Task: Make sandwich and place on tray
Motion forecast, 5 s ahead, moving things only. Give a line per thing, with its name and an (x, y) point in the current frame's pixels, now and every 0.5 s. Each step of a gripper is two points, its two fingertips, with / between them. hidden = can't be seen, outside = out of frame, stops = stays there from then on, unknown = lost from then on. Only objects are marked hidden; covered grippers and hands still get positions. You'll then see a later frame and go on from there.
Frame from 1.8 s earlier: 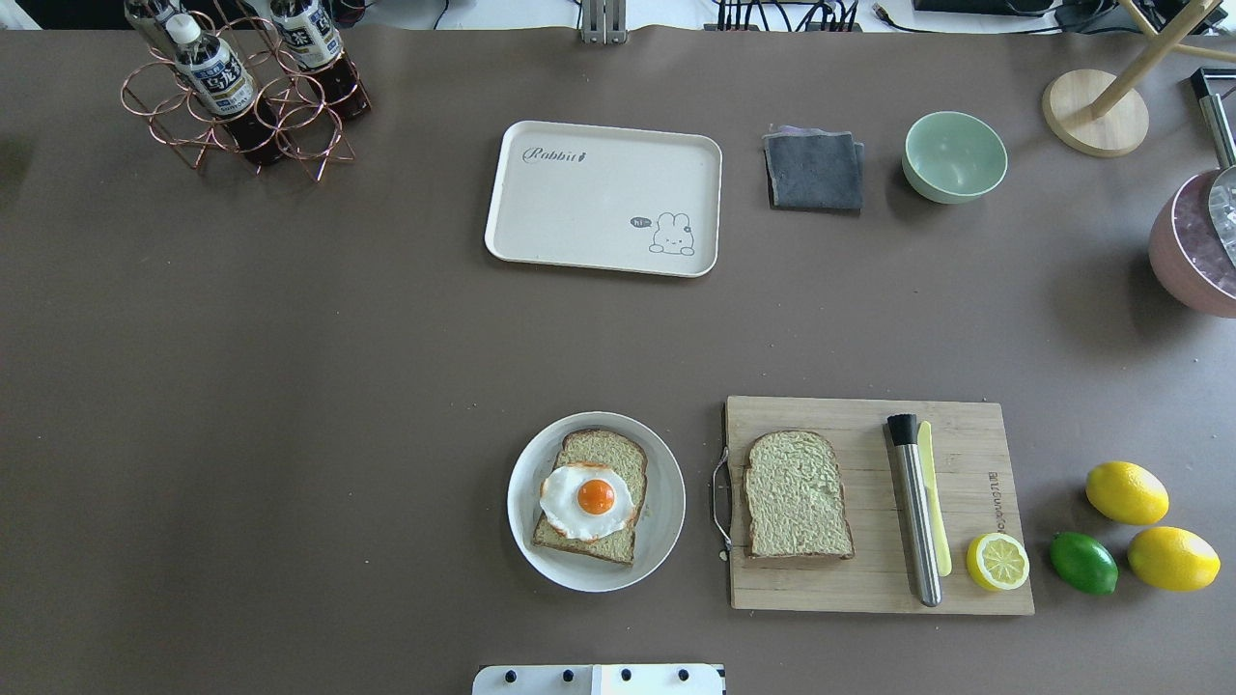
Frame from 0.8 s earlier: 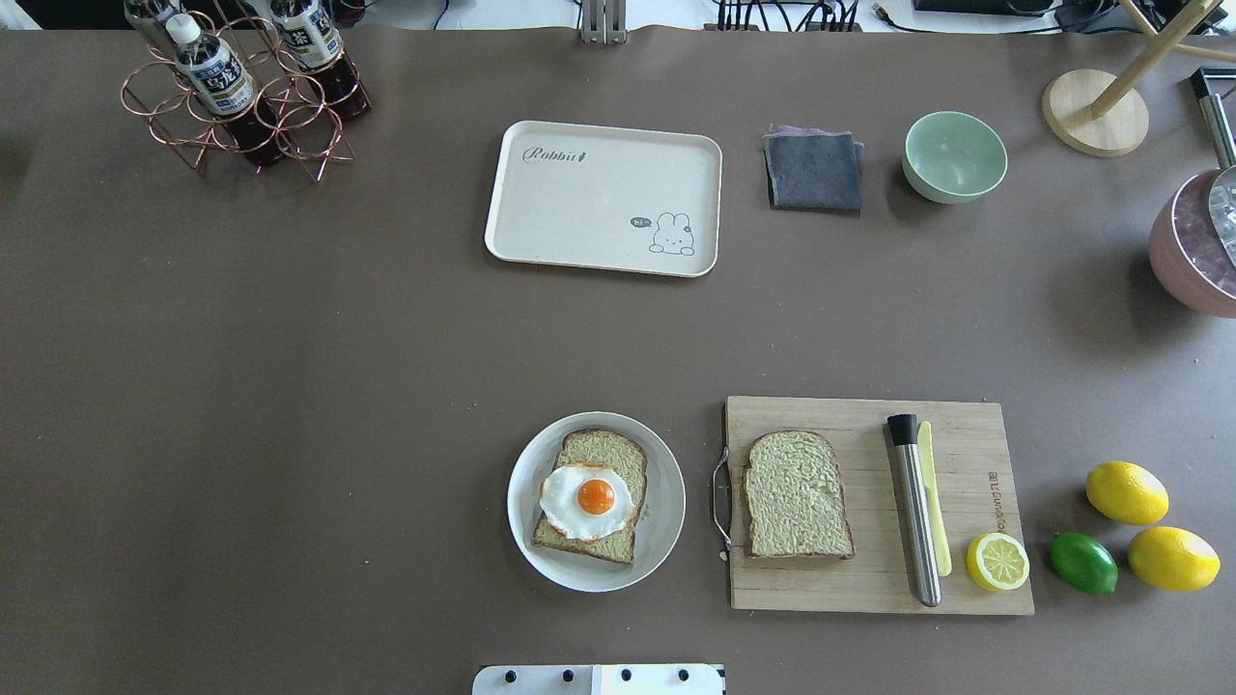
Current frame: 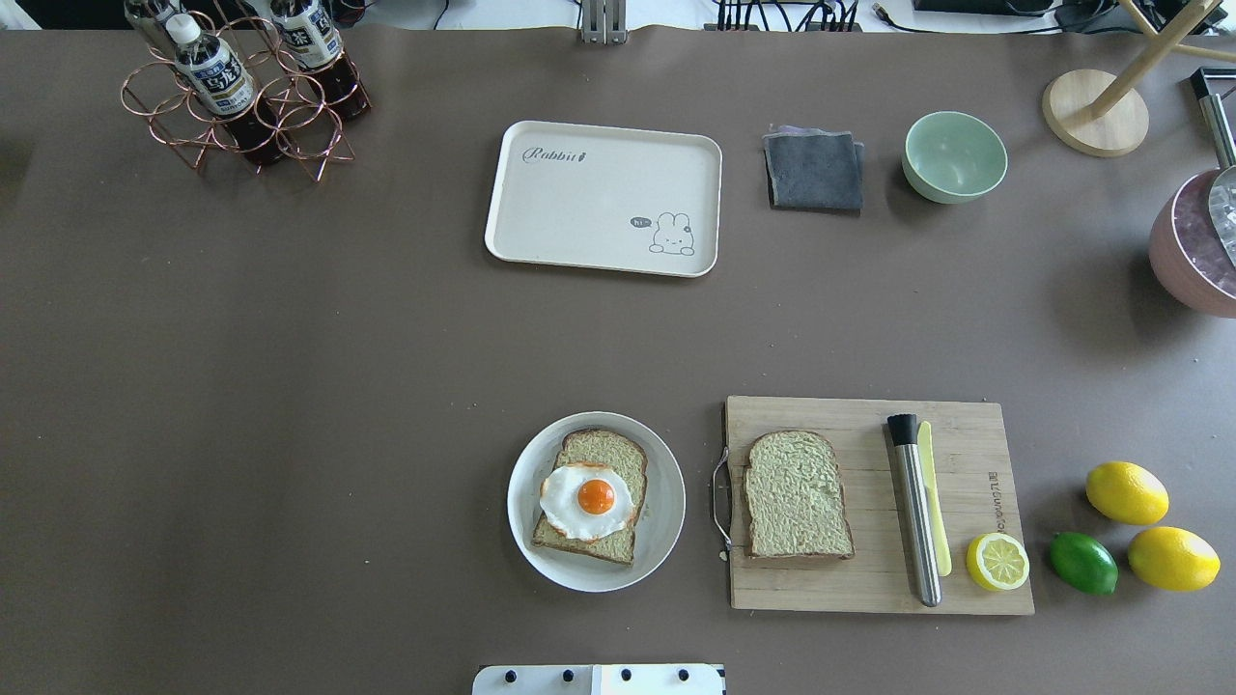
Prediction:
robot's left gripper: outside outside outside outside (9, 172)/(63, 198) (206, 216)/(270, 224) (341, 257)/(409, 257) (386, 274)/(455, 273) (391, 273)/(460, 271) stops
robot's right gripper: outside outside outside outside (1216, 262)/outside (1066, 261)/(1147, 263) (921, 334)/(1003, 344) (839, 437)/(914, 448) (827, 477)/(897, 485) (821, 501)/(885, 510) (826, 528)/(879, 534)

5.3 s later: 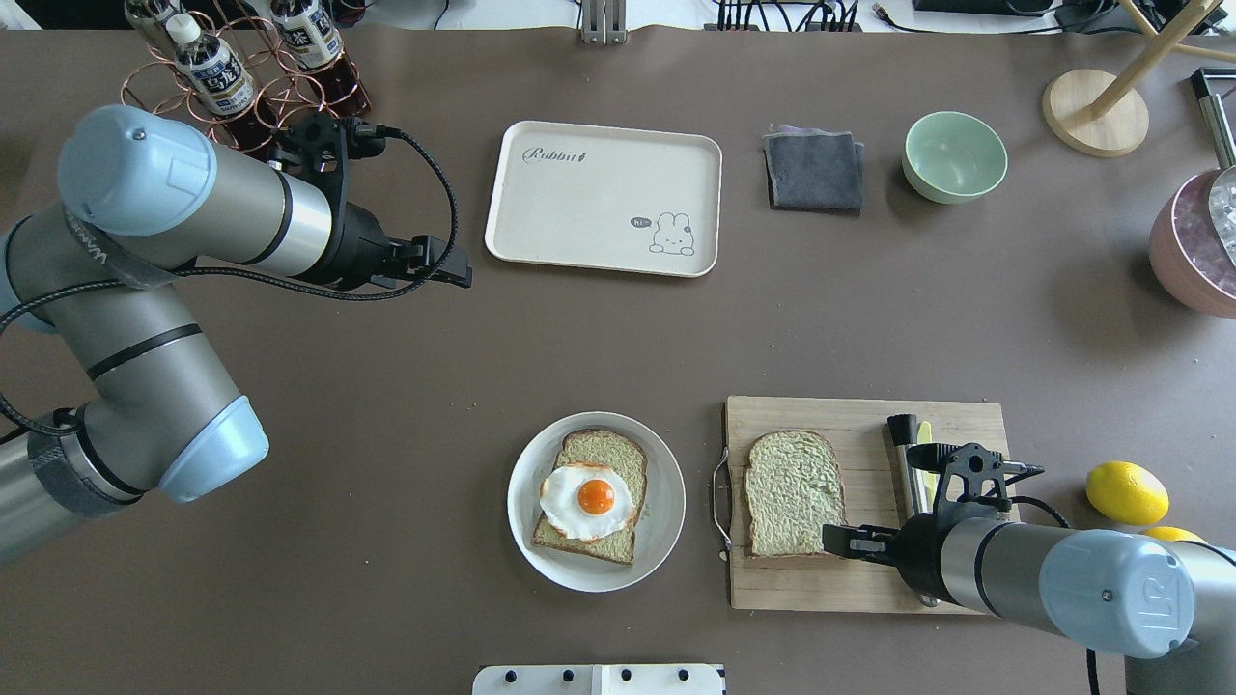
plain bread slice: (796, 496) (796, 496) (799, 500) (791, 496) (783, 483) (759, 463) (678, 467) (614, 491) (588, 501) stops
robot's right gripper: (827, 533)/(876, 538) (824, 541)/(870, 545) (825, 549)/(863, 551) (838, 539)/(847, 540) (838, 521)/(844, 522) (820, 501)/(823, 502) (718, 499)/(722, 501) (651, 541)/(655, 543) (629, 555)/(633, 556) (621, 546)/(624, 547) (633, 553)/(637, 554)

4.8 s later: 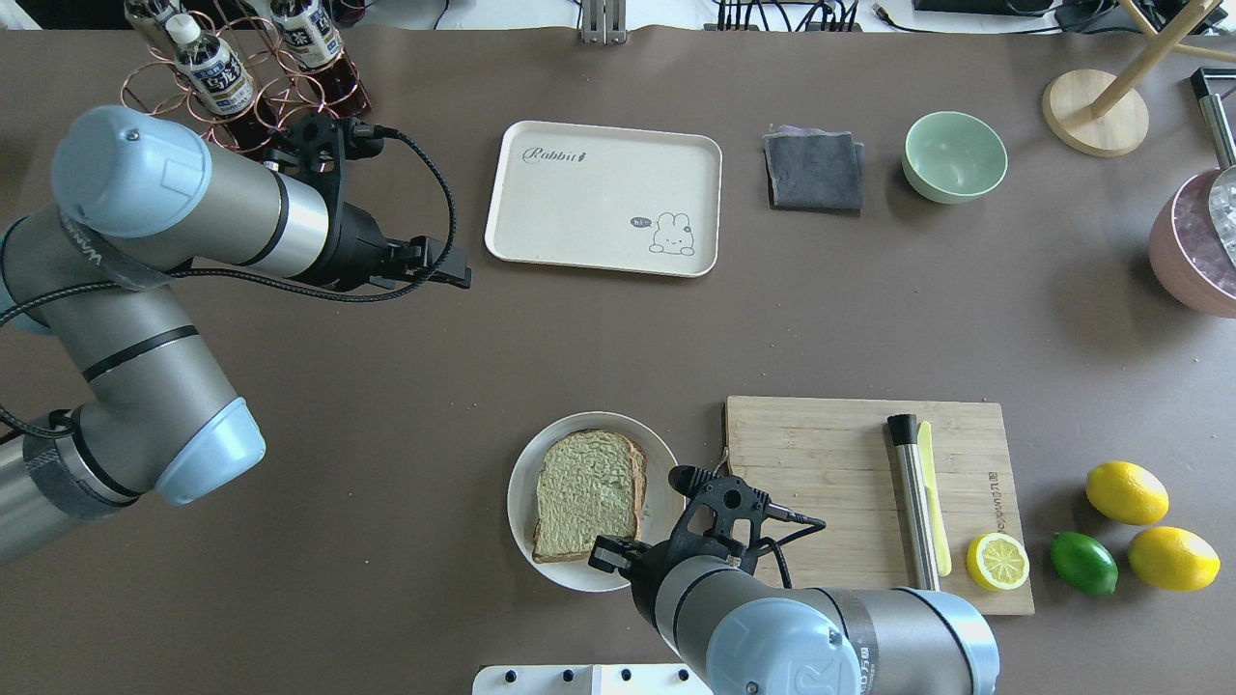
robot's left gripper: (397, 279)/(466, 279) (397, 280)/(466, 280) (399, 282)/(469, 282) (419, 308)/(489, 304) (433, 355)/(503, 350) (450, 415)/(519, 410) (462, 463)/(531, 461) (471, 488)/(534, 486) (498, 510)/(527, 510) (501, 510)/(524, 510) (515, 507)/(517, 507)
robot's right gripper: (628, 548)/(632, 549) (633, 550)/(648, 554) (652, 468)/(718, 489) (798, 348)/(874, 363) (1003, 240)/(1087, 238) outside outside outside stops

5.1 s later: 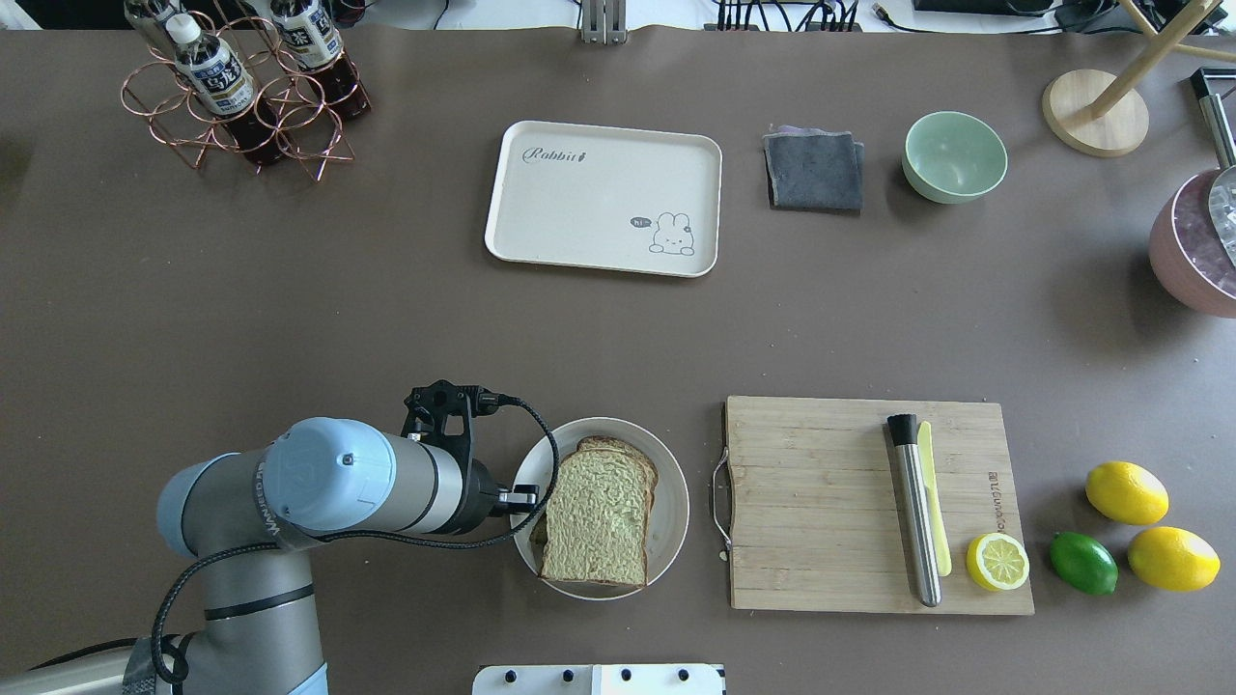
plain bread slice: (597, 517) (589, 447) (608, 324) (621, 222) (617, 174) stops
round white plate: (601, 508) (591, 438) (609, 318) (620, 218) (616, 171) (612, 181) stops
egg-topped bread slice: (595, 506) (587, 438) (604, 321) (615, 222) (612, 177) stops
robot's left gripper: (516, 503)/(518, 503) (505, 437)/(508, 437) (533, 322)/(535, 322) (550, 208)/(552, 208) (543, 168)/(545, 168) (535, 164)/(547, 164) (506, 148)/(563, 152) (432, 177)/(495, 179) (249, 183)/(312, 186) (41, 159)/(109, 178) outside

